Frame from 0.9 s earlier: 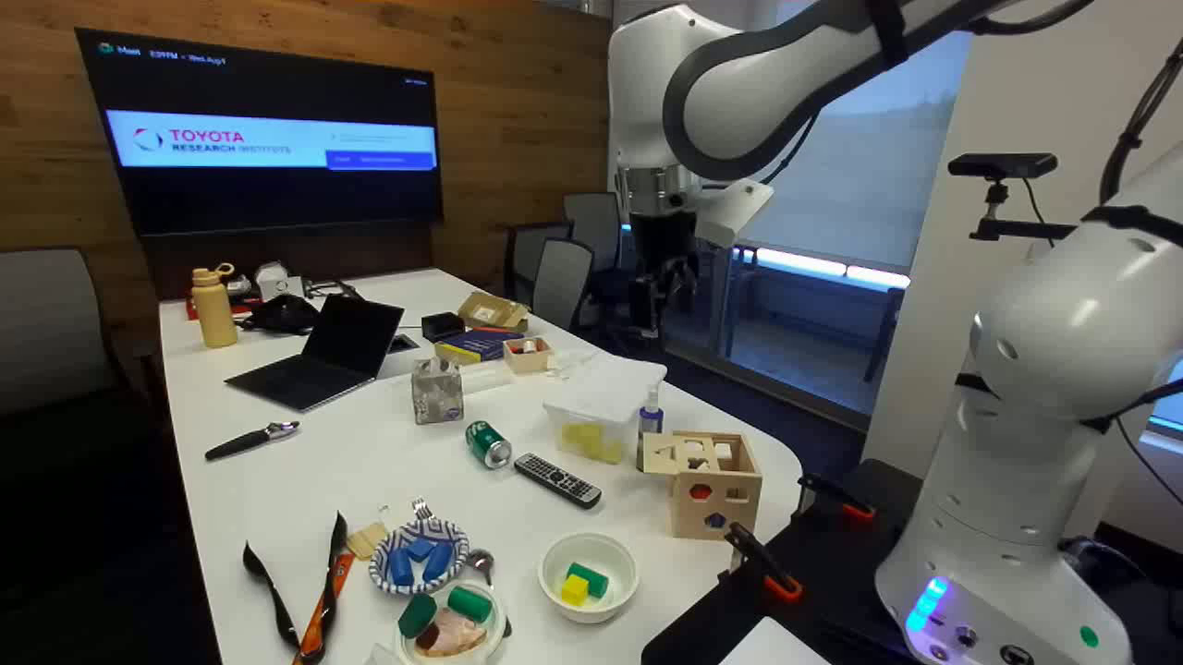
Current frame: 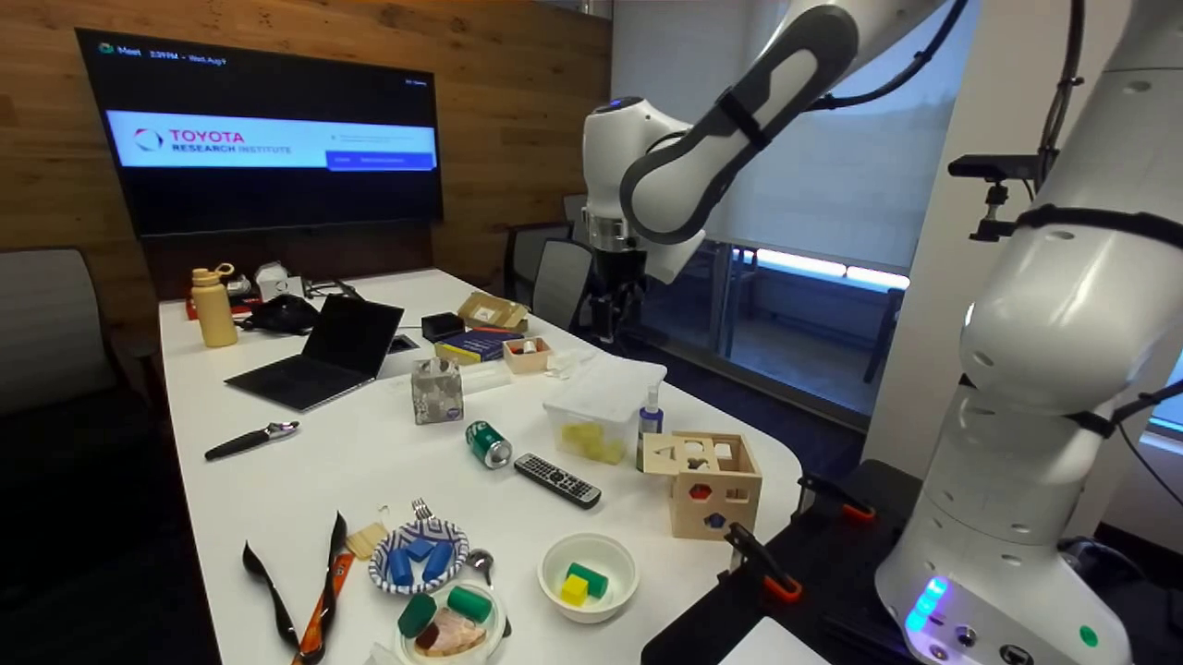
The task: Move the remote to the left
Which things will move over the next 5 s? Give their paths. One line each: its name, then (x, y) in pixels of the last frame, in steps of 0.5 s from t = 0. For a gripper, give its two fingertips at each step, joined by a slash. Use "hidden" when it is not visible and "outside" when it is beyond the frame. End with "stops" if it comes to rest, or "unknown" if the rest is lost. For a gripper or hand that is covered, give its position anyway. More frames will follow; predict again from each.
gripper: (632, 321)/(610, 350) (590, 383)/(577, 400) (571, 433)/(568, 437) (566, 447)/(566, 447) (557, 463)/(557, 464) (558, 470)/(558, 470) (560, 477)/(560, 477) (559, 478)/(559, 478) (556, 480)/(555, 480) (549, 475)/(549, 475) (553, 417)/(542, 427)

